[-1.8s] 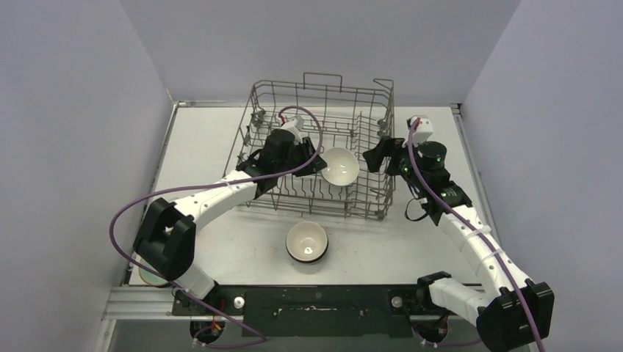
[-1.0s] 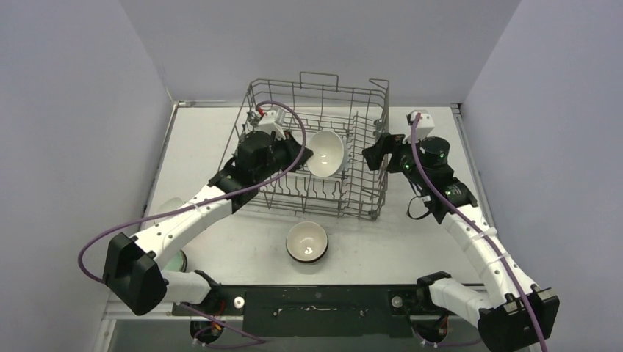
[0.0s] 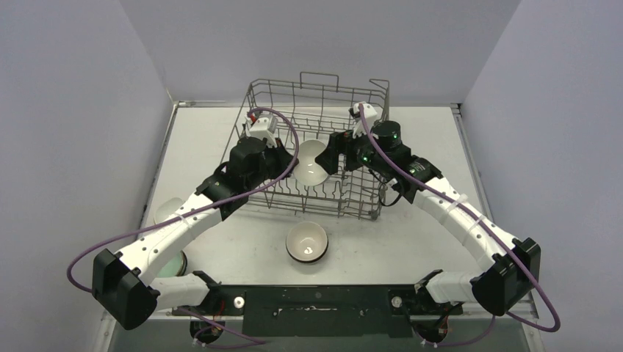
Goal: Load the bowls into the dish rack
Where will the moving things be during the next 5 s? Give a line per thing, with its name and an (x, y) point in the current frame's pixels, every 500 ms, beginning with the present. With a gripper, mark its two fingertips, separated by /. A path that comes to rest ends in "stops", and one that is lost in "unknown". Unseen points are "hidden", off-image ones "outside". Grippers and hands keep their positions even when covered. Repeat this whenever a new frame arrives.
white bowl: (311, 162) (317, 165) (324, 153) (323, 153) (319, 154) (318, 154) (318, 153) (318, 153) (318, 155) (321, 155) (331, 157)
robot's left gripper: (296, 159)/(297, 159) (292, 153)/(308, 153) (295, 157)/(306, 150) (304, 158)/(314, 152) (309, 161)/(321, 156) (312, 160)/(321, 155) (310, 159)/(319, 154) (307, 159)/(317, 154) (307, 161)/(315, 157) (307, 158)/(318, 154) (315, 158)/(332, 157)
robot's right gripper: (316, 159)/(340, 150) (326, 161)/(329, 160) (331, 146)/(334, 145) (326, 147)/(328, 146) (322, 148)/(324, 147) (321, 147)/(324, 146) (322, 146)/(324, 145) (322, 145)/(324, 144) (319, 144)/(332, 138) (329, 135)/(355, 128) (356, 129)/(385, 125)

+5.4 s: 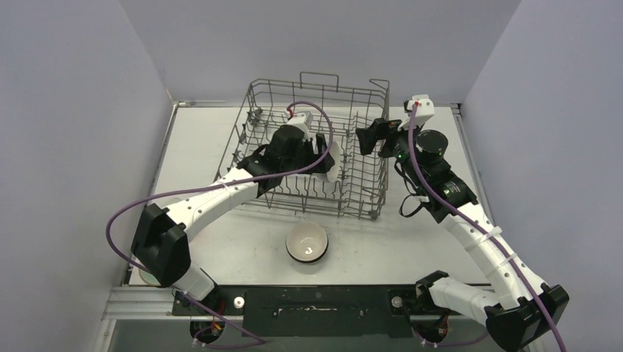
white bowl: (331, 161) (332, 164) (334, 166) (335, 167) (337, 167) (338, 167) (340, 168) (344, 173) (350, 177) stops
robot's left gripper: (313, 162)/(333, 162) (316, 160)/(337, 163) (321, 158)/(342, 163) (323, 159)/(345, 165) (325, 160)/(346, 166) (326, 162)/(347, 168) (327, 167)/(347, 173) (323, 178)/(349, 183) (324, 179)/(352, 184) (318, 178)/(346, 183) (313, 172)/(339, 175)
robot's right gripper: (358, 129)/(387, 125) (358, 132)/(387, 128) (363, 131)/(393, 128) (366, 135)/(396, 132) (368, 135)/(398, 133) (370, 136)/(400, 134) (371, 137)/(401, 135) (367, 135)/(397, 132) (360, 136)/(389, 131) (348, 138)/(375, 131) (336, 131)/(362, 125)

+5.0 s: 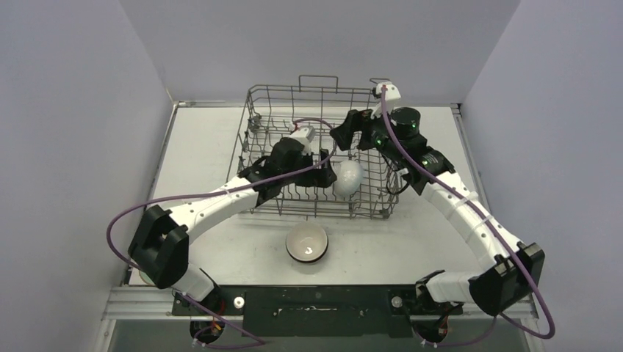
white bowl: (348, 178) (348, 178) (348, 178) (348, 178) (348, 179) (346, 180) (340, 183) stops
robot's left gripper: (310, 173)/(336, 176) (282, 181)/(308, 183) (264, 183)/(291, 190) (246, 163)/(275, 162) (246, 161)/(275, 160) (247, 161)/(276, 161) (247, 162)/(276, 162) (247, 163)/(276, 162) (248, 164)/(277, 163) (252, 165)/(280, 165) (253, 166)/(280, 166)
robot's right gripper: (333, 131)/(359, 125) (309, 142)/(331, 137) (310, 155)/(328, 148) (355, 141)/(379, 139) (351, 157)/(379, 154) (340, 169)/(367, 166) (335, 170)/(356, 167) (325, 175)/(344, 169) (323, 175)/(339, 167) (309, 179)/(334, 166) (332, 167)/(359, 163)

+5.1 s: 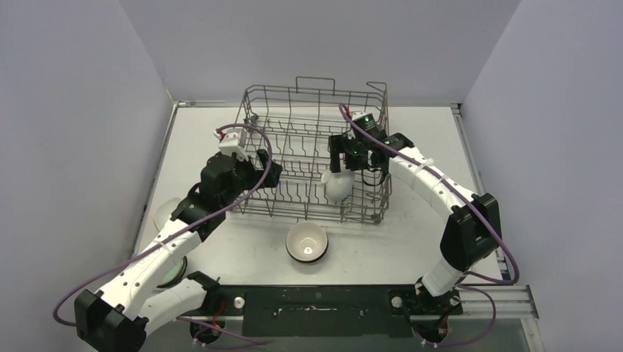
cream bowl with beige exterior: (307, 241) (307, 241) (307, 241) (307, 241) (306, 241) (306, 241) (306, 242) (306, 242) (305, 242) (301, 241) (300, 215)
robot's left gripper: (253, 166)/(281, 166) (257, 171)/(283, 173) (268, 203)/(288, 205) (277, 236)/(296, 237) (281, 239)/(294, 239) (287, 237)/(288, 237) (288, 233)/(289, 233) (282, 234)/(294, 237) (284, 235)/(294, 237) (284, 234)/(285, 234) (282, 216)/(284, 217)
robot's right gripper: (331, 169)/(358, 165) (328, 175)/(354, 167) (327, 164)/(354, 155) (326, 159)/(352, 151) stops

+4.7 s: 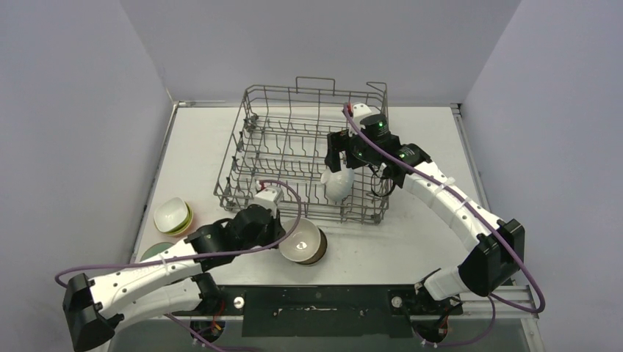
cream bowl with beige exterior: (299, 240) (301, 202) (295, 177) (290, 178) (288, 193) (287, 202) stops
robot's left gripper: (283, 231)/(284, 232) (283, 200)/(285, 200) (275, 169)/(277, 169) (273, 162)/(282, 162) (265, 154)/(290, 155) (256, 163)/(281, 161) (266, 178)/(289, 191) (281, 165)/(290, 196) (295, 178)/(289, 209) (298, 191)/(292, 215) (292, 188)/(292, 202)
robot's right gripper: (326, 161)/(352, 153) (327, 152)/(352, 143) (312, 157)/(335, 146) (304, 170)/(311, 167) (309, 163)/(315, 160) (294, 184)/(310, 173) (311, 182)/(329, 172) (315, 181)/(334, 172) (322, 179)/(341, 171) stops

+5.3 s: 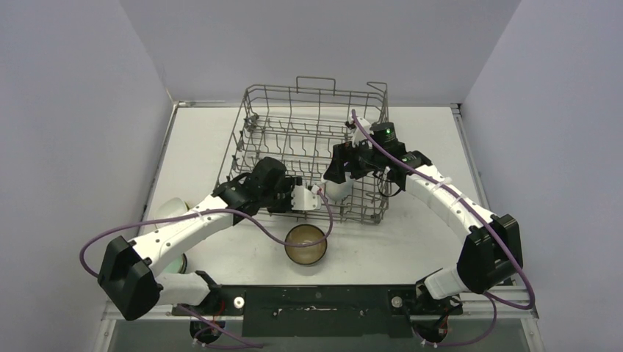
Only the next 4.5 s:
cream bowl with beige exterior: (287, 202) (286, 202) (287, 201) (289, 198) (288, 196) (288, 195) (288, 196) (289, 198) (291, 197) (295, 180)
robot's left gripper: (289, 188)/(290, 200) (281, 188)/(283, 196) (291, 176)/(295, 196) (295, 174)/(297, 192) (276, 155)/(290, 184) (274, 177)/(294, 200) (271, 176)/(292, 194) (264, 172)/(288, 187) (255, 168)/(281, 180) (260, 173)/(285, 181)
robot's right gripper: (325, 176)/(343, 169) (324, 176)/(342, 169) (324, 176)/(342, 168) (320, 178)/(337, 170) (297, 179)/(311, 167) (290, 188)/(302, 172) (290, 188)/(298, 173) (291, 180)/(292, 178) (299, 182)/(301, 180) (306, 161)/(309, 159)

